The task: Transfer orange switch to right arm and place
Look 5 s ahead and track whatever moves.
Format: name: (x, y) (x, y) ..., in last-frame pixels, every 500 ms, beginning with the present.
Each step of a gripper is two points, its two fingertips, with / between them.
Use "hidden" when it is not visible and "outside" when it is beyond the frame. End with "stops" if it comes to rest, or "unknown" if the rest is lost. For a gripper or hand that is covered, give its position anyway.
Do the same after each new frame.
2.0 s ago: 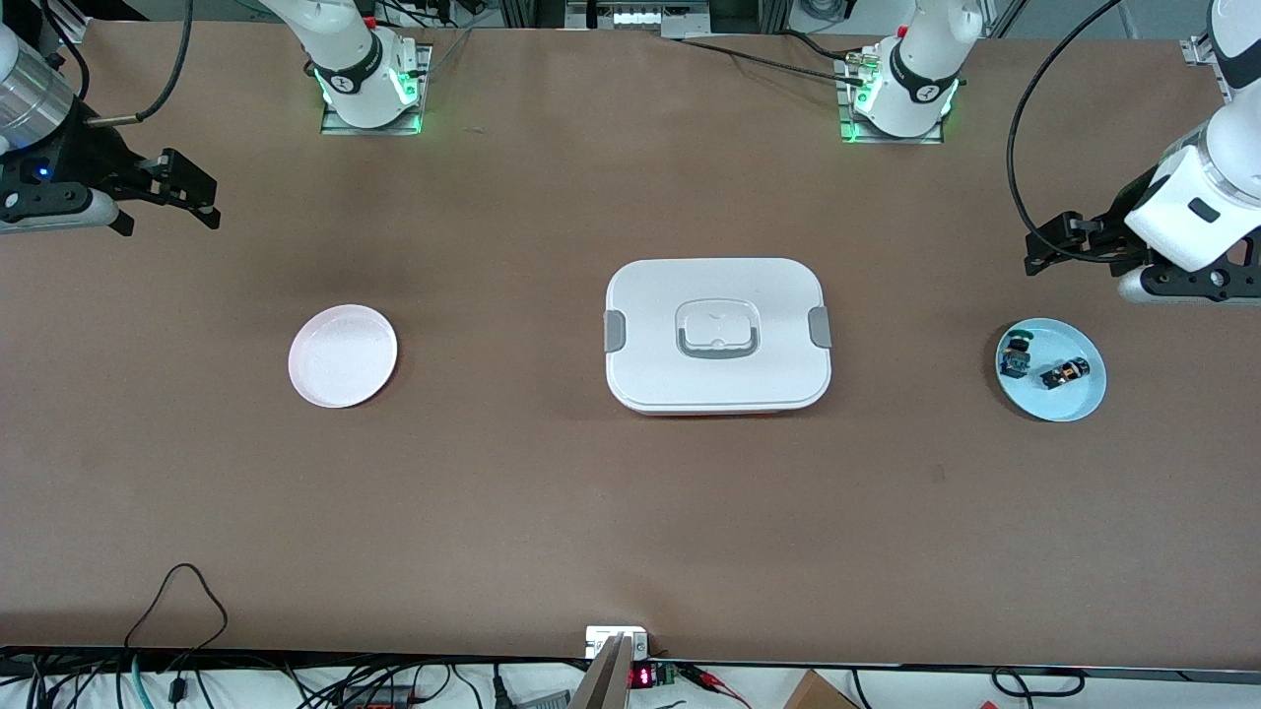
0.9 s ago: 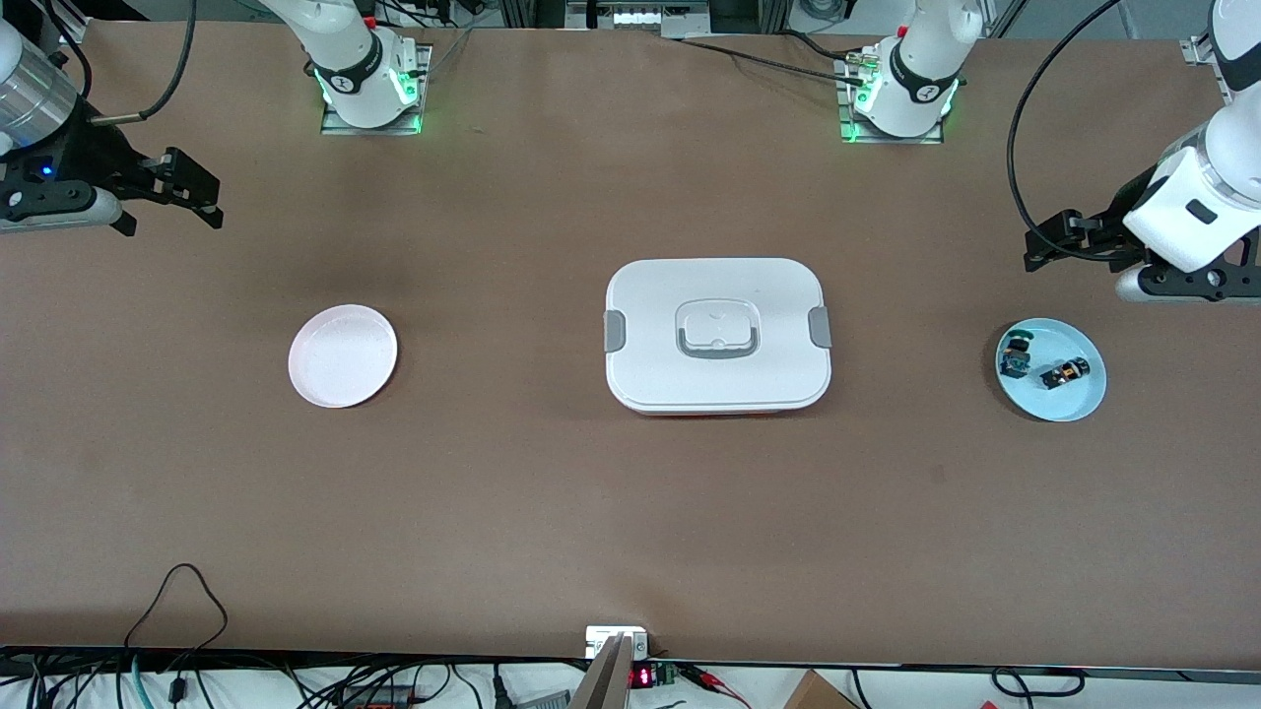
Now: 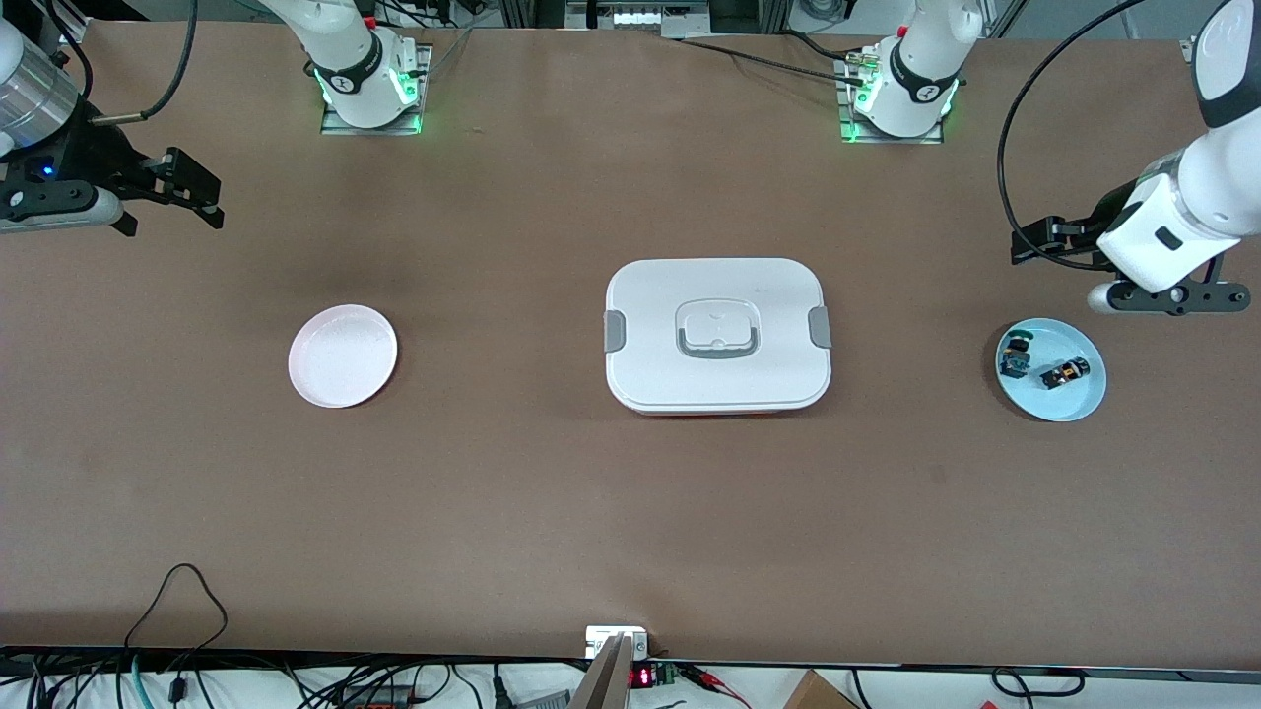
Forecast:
orange and black switch: (1066, 372) (1066, 372) (1066, 372) (1066, 372) (1066, 372) (1066, 372) (1066, 372) (1057, 376) (1056, 376) (1002, 358) (947, 340)
robot's left gripper: (1014, 257)/(1089, 258) (1011, 284)/(1076, 279) (1051, 343)/(1110, 330) (1059, 384)/(1109, 365) (1038, 387)/(1085, 369) (1040, 387)/(1088, 371) (1049, 382)/(1097, 367) (1042, 378)/(1089, 364) (1044, 377)/(1079, 367) (1051, 367)/(1088, 356) (985, 332)/(1027, 329)

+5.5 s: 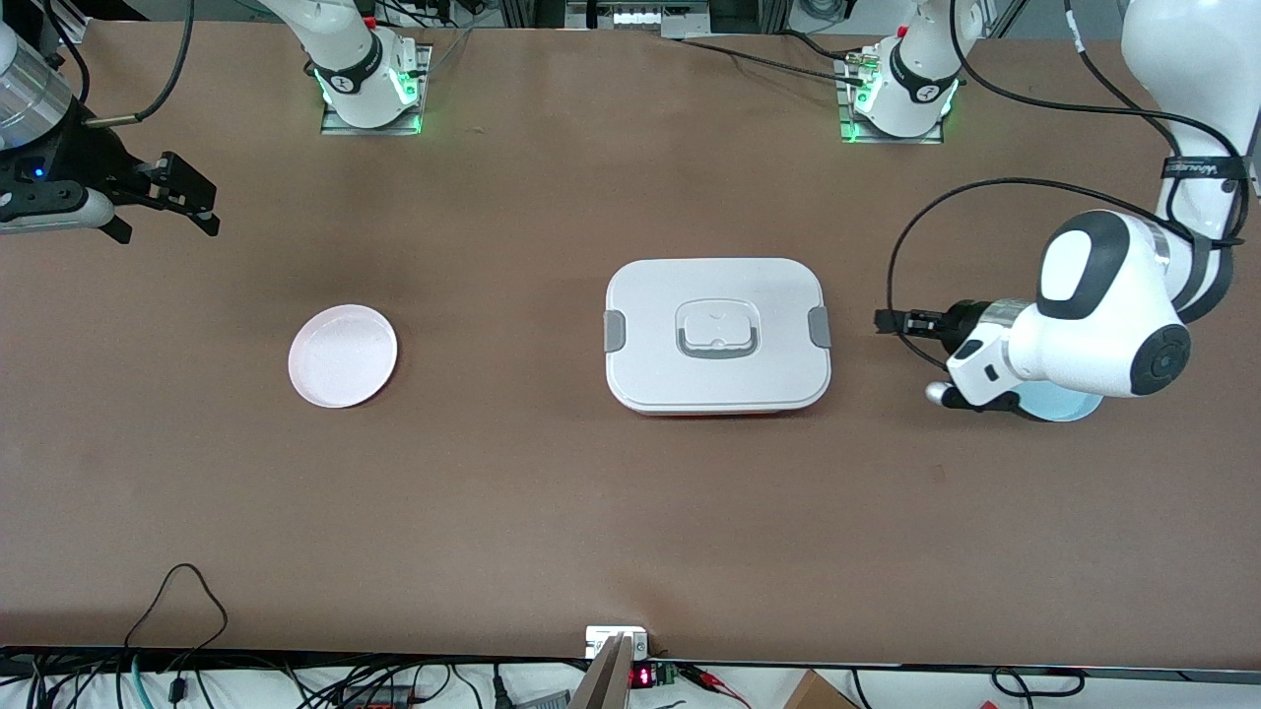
orange and black switch: (891, 321) (806, 334) (737, 327) (652, 315) (616, 297) stops
robot's left gripper: (875, 317)/(911, 321) (794, 330)/(822, 351) (740, 306)/(748, 353) (640, 290)/(641, 344) (605, 274)/(606, 329) stops
robot's right gripper: (132, 237)/(212, 230) (131, 237)/(212, 230) (131, 237)/(212, 230) (131, 237)/(211, 230) (131, 237)/(211, 230) (131, 237)/(211, 230) (138, 248)/(218, 241) (201, 253)/(277, 238) (363, 240)/(411, 213) (482, 280)/(491, 251) (546, 321)/(533, 296)

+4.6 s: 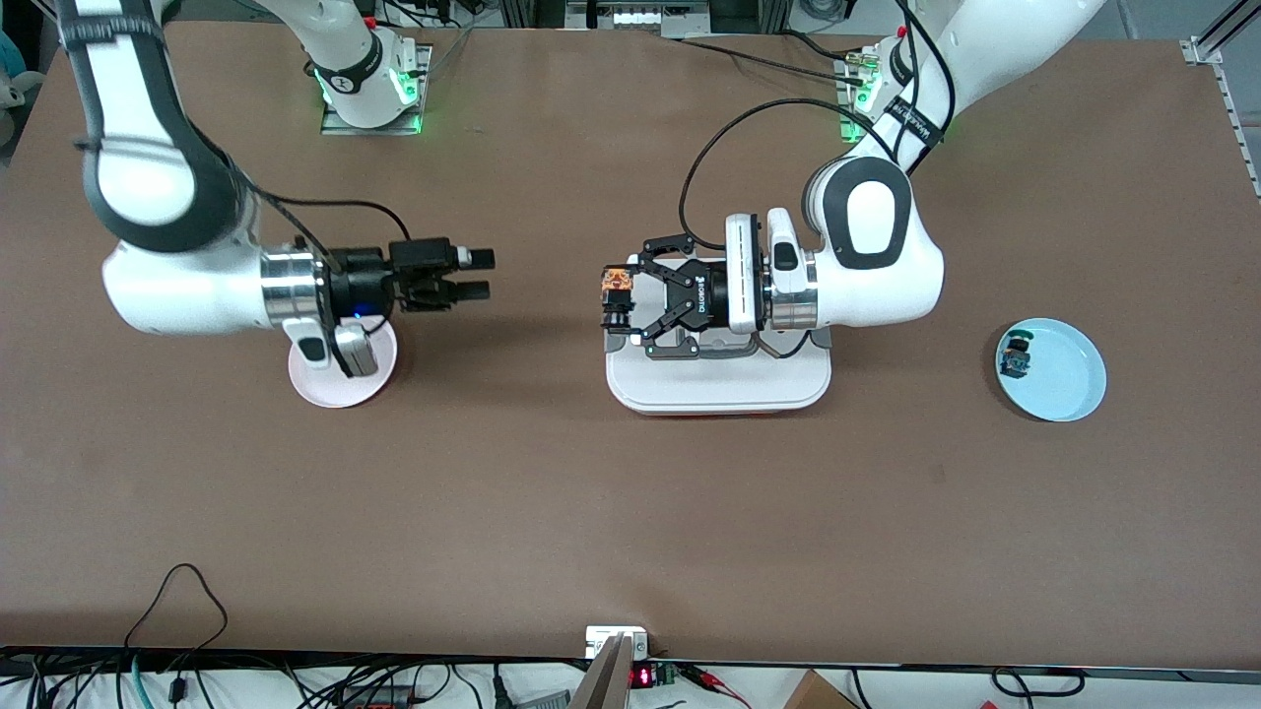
orange and black switch: (617, 297) (617, 297) (617, 297) (617, 297) (617, 297) (602, 305) (549, 318) (405, 313) (259, 306) (227, 300) (268, 300)
robot's left gripper: (606, 276)/(607, 331) (606, 276)/(607, 331) (606, 277)/(607, 331) (606, 277)/(607, 331) (606, 278)/(607, 332) (608, 268)/(609, 337) (618, 260)/(618, 334) (691, 273)/(684, 345) (750, 253)/(734, 321) (846, 225)/(832, 292) (925, 210)/(939, 267)
robot's right gripper: (492, 290)/(497, 261) (558, 320)/(543, 296) (619, 313)/(611, 291) (642, 306)/(640, 290) (644, 300)/(643, 292) (638, 306)/(637, 297) (584, 320)/(580, 311) (427, 312)/(427, 301) (261, 304)/(273, 294) (211, 305)/(232, 301) (271, 305)/(292, 303)

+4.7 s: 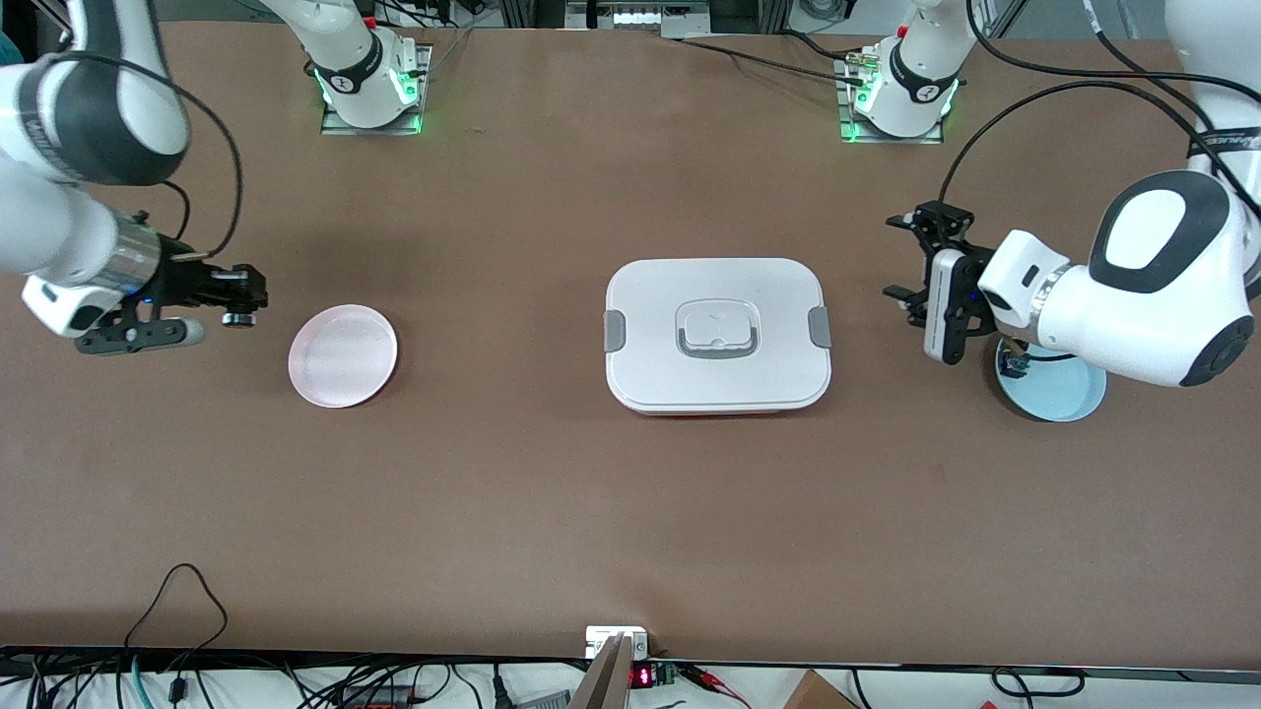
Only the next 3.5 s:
orange and black switch: (240, 297) (290, 303) (332, 331) (348, 345) stops
robot's left gripper: (891, 221)/(888, 285) (931, 207)/(963, 255) (946, 229)/(1015, 250) (1037, 285)/(1119, 284) (1043, 275)/(1126, 275) (1033, 262)/(1110, 263) stops
robot's right gripper: (243, 303)/(265, 301) (287, 312)/(307, 311) (328, 344)/(346, 344) (343, 354)/(360, 353) (324, 359)/(367, 358) (280, 353)/(334, 352) (184, 287)/(252, 281) (137, 238)/(213, 231)

